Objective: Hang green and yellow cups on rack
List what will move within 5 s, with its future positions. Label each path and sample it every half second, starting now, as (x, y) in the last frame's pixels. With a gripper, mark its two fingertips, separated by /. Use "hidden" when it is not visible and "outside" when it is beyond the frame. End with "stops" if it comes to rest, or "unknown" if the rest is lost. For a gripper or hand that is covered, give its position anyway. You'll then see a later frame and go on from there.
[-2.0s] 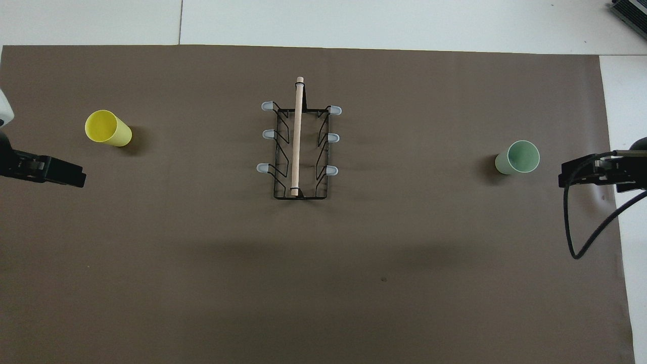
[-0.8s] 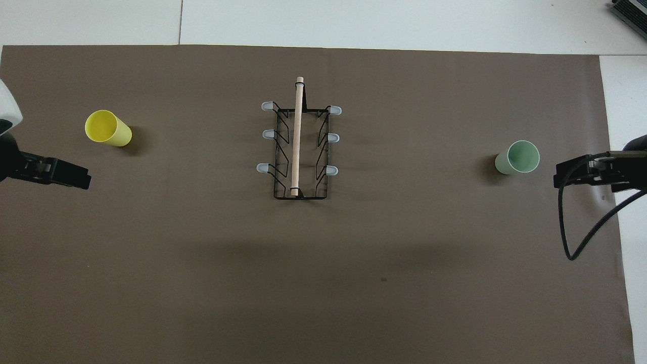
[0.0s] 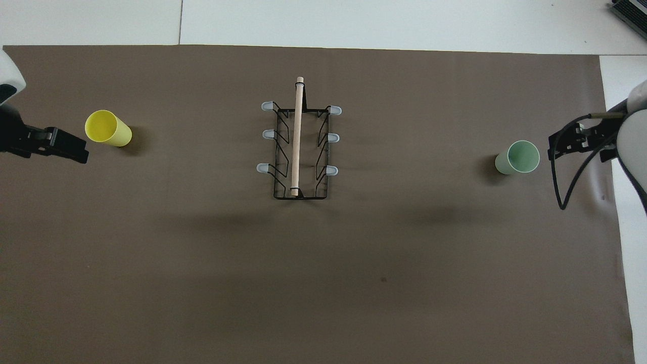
yellow cup: (108, 128) (108, 128) (108, 128) (108, 128) (108, 128) (110, 130) (116, 133) (118, 127) (105, 116) (118, 118) (149, 135)
robot's left gripper: (82, 156)/(28, 152) (72, 113)/(24, 122) (76, 100)/(42, 124) (78, 93)/(70, 129) (96, 118)/(100, 149) (108, 121)/(117, 152) (119, 125)/(126, 149) (125, 117)/(132, 141) (99, 101)/(105, 129) (103, 96)/(97, 127) (144, 109)/(125, 137)
robot's right gripper: (601, 158)/(552, 156) (553, 132)/(513, 137) (518, 126)/(489, 148) (499, 132)/(489, 164) (491, 140)/(492, 173) (497, 138)/(500, 171) (507, 140)/(509, 173) (517, 144)/(518, 169) (521, 139)/(519, 165) (510, 139)/(500, 164) (498, 129)/(481, 152)

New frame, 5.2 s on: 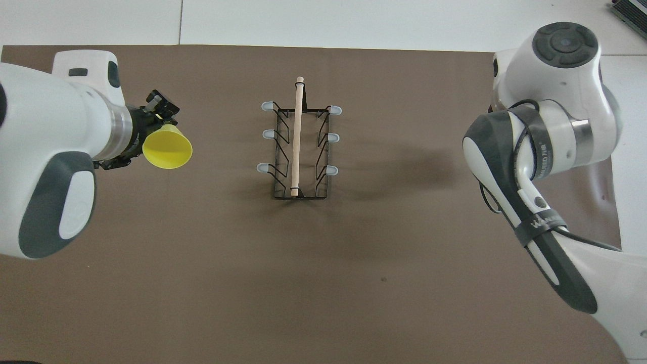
yellow cup: (167, 146) (215, 147) (216, 141) (231, 152) (237, 151) (239, 146) (244, 149) (252, 159) (263, 166) (271, 171) (271, 171)
green cup: hidden (456, 107) (435, 97) (411, 103) (376, 119) (350, 137) (338, 150) (333, 160) (332, 169) (333, 177) (325, 172)
robot's left gripper: (170, 120)/(147, 145) (218, 125)/(192, 144) (233, 130)/(205, 147) (243, 139)/(215, 155) (249, 139)/(223, 156) (250, 128)/(225, 147) (252, 135)/(229, 154) (261, 143)/(238, 161) (271, 146)/(242, 170) (262, 139)/(227, 166) (222, 113)/(181, 132)
robot's right gripper: (503, 125)/(483, 146) (469, 102)/(448, 117) (443, 91)/(423, 102) (422, 90)/(408, 103) (380, 107)/(366, 126) (352, 126)/(337, 145) (344, 138)/(330, 157) (336, 148)/(324, 168) (336, 156)/(324, 176) (347, 154)/(329, 182) (400, 136)/(380, 169)

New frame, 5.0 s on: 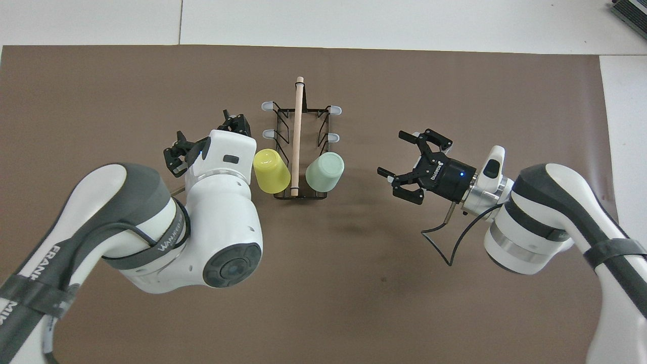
robot's left gripper: (223, 113)/(181, 133) (178, 101)/(133, 115) (141, 105)/(93, 113) (109, 125)/(60, 129) (78, 136)/(29, 138) (71, 154)/(19, 151) (82, 175)/(28, 168) (84, 188)/(30, 179) (80, 189)/(24, 180) (76, 188)/(20, 179) (76, 180)/(19, 171)
robot's right gripper: (399, 136)/(379, 169) (480, 133)/(467, 170) (533, 130)/(523, 168) (538, 122)/(521, 160) (547, 127)/(509, 152) (609, 166)/(556, 170) (640, 195)/(585, 193) (633, 195)/(578, 194) (625, 191)/(569, 188) stops

